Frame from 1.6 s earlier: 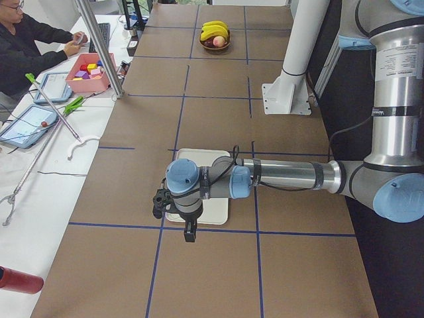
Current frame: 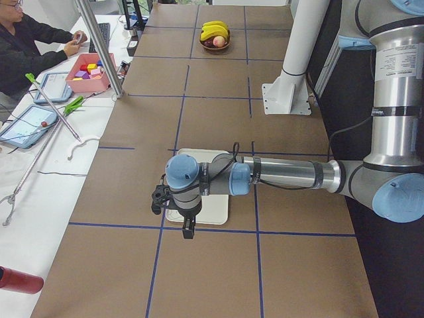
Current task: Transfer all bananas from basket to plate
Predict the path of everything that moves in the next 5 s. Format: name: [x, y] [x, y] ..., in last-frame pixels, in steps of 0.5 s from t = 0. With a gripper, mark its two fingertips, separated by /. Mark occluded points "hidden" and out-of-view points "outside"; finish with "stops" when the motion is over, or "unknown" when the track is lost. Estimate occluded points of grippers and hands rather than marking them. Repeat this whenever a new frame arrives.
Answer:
robot's left gripper: [191, 233]/[194, 209] [184, 224]/[189, 200] [179, 215]/[184, 191] [177, 209]/[181, 186] [177, 207]/[181, 184] [177, 205]/[181, 182] [177, 205]/[180, 182] [177, 206]/[180, 182] [177, 206]/[180, 183] [177, 207]/[180, 184] [176, 204]/[178, 180]
robot's right gripper: [208, 3]/outside [206, 0]/outside [206, 0]/outside [207, 5]/[206, 2] [216, 18]/[214, 13] [220, 28]/[219, 23] [221, 32]/[220, 26] [221, 34]/[220, 29] [221, 34]/[219, 30] [219, 31]/[219, 29] [218, 24]/[218, 22]

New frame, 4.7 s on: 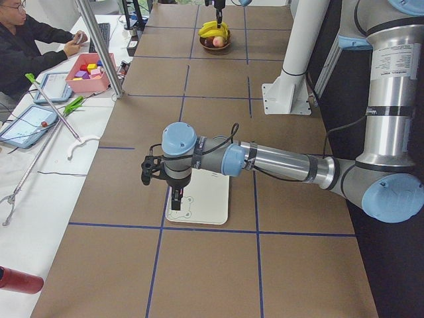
yellow banana: [213, 27] [209, 25] [207, 32] [206, 47] [212, 54] [216, 57] [220, 59] [223, 61] stops
robot's left gripper: [177, 206]/[179, 183] [173, 198]/[176, 175] [176, 165]/[178, 144] [182, 130]/[179, 110] [192, 97]/[186, 79] [198, 76]/[192, 58] [206, 68]/[200, 52] [212, 67]/[207, 51] [213, 66]/[209, 50] [214, 65]/[210, 51] [213, 61]/[211, 55]
robot's right gripper: [219, 28]/[218, 26] [217, 22]/[217, 21] [214, 30]/[214, 29] [214, 48]/[215, 47] [219, 55]/[219, 56] [226, 59]/[226, 60] [231, 60]/[230, 62] stops

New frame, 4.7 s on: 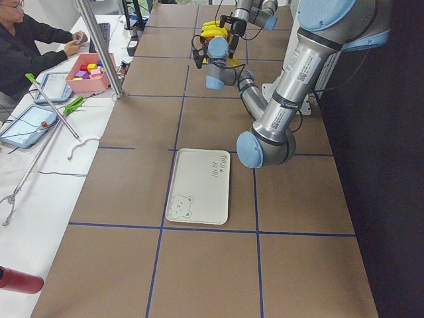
yellow banana: [223, 61] [223, 60] [213, 92] [203, 130] [192, 168] [190, 184] [190, 191] [190, 198] stops
robot's left gripper: [213, 63]/[211, 54] [213, 61]/[211, 55] [203, 76]/[201, 70] [187, 122]/[186, 116] [182, 170]/[181, 164] [181, 195]/[180, 189] [182, 200]/[180, 191] [183, 198]/[180, 180] [182, 180]/[179, 162] [182, 171]/[178, 153] [183, 168]/[179, 150]
robot's right gripper: [230, 59]/[230, 60] [231, 55]/[230, 59] [229, 49]/[227, 54] [216, 43]/[216, 43] [213, 40]/[212, 35] [212, 31]/[211, 27] [212, 30]/[211, 26] [210, 28]/[209, 24] [215, 20]/[213, 16] [222, 15]/[220, 11] [225, 16]/[222, 12]

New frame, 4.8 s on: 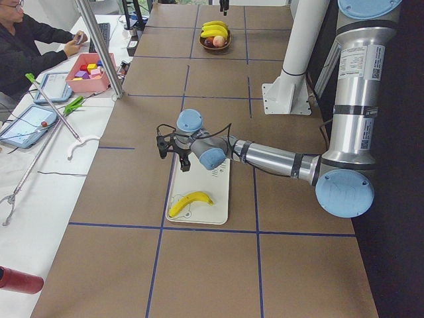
yellow banana: [216, 25] [216, 25] [216, 25] [216, 25] [216, 25] [217, 22] [219, 18] [220, 14] [214, 17] [207, 20] [214, 37]
robot's left gripper: [183, 169]/[178, 150] [183, 168]/[179, 150] [183, 168]/[179, 150] [183, 169]/[179, 150] [183, 169]/[179, 151] [183, 169]/[179, 151] [183, 168]/[179, 150] [184, 168]/[179, 150] [184, 164]/[179, 146] [185, 141]/[179, 124] [191, 104]/[186, 87]
robot's right gripper: [225, 16]/[222, 12] [225, 18]/[223, 14] [225, 21]/[222, 17] [223, 24]/[220, 20] [222, 25]/[220, 22] [221, 24]/[220, 23] [221, 19]/[220, 17] [226, 13]/[225, 12] [220, 6]/[219, 5] [213, 19]/[213, 19] [221, 44]/[221, 44]

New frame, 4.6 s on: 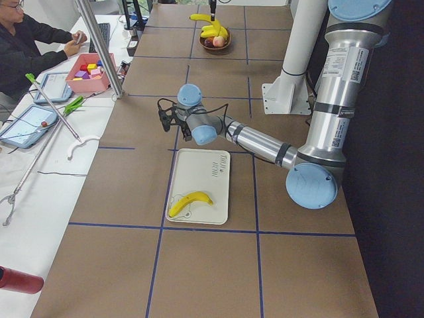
yellow banana: [207, 21] [215, 39] [223, 58] [223, 58] [223, 58] [219, 62] [213, 67] [209, 103] [205, 138] [201, 173] [198, 182]
robot's left gripper: [185, 137]/[179, 120] [193, 100]/[188, 83] [208, 72]/[202, 55] [216, 62]/[210, 46] [217, 58]/[214, 49] [217, 56]/[215, 50] [206, 69]/[204, 63] [195, 109]/[194, 104] [194, 154]/[192, 149] [192, 176]/[191, 171] [191, 182]/[190, 174]
robot's right gripper: [213, 22]/[213, 22] [223, 47]/[223, 47] [229, 59]/[228, 59] [230, 60]/[229, 60] [229, 59]/[229, 60] [230, 55]/[228, 56] [230, 42]/[228, 44] [221, 27]/[221, 30] [214, 28]/[213, 26] [211, 26]/[210, 23] [211, 26]/[210, 22]

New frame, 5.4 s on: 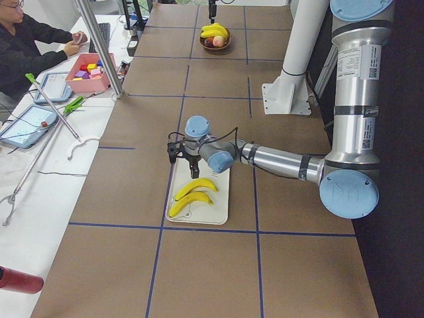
yellow banana: [215, 30] [215, 30] [215, 30] [215, 30] [215, 30] [215, 30] [215, 28] [215, 24] [215, 20] [212, 27] [207, 38]
robot's left gripper: [193, 176]/[190, 159] [192, 152]/[188, 134] [191, 144]/[186, 126] [189, 140]/[184, 123] [189, 140]/[184, 122] [189, 138]/[184, 121] [189, 138]/[184, 120] [189, 138]/[184, 120] [189, 138]/[184, 120] [189, 137]/[184, 119] [191, 120]/[185, 103]
robot's right gripper: [213, 24]/[211, 20] [219, 19]/[216, 14] [222, 15]/[221, 11] [221, 21]/[222, 18] [224, 29]/[225, 25] [222, 31]/[223, 28] [221, 31]/[222, 29] [220, 28]/[220, 27] [220, 20]/[220, 20] [224, 12]/[223, 12] [209, 22]/[209, 22]

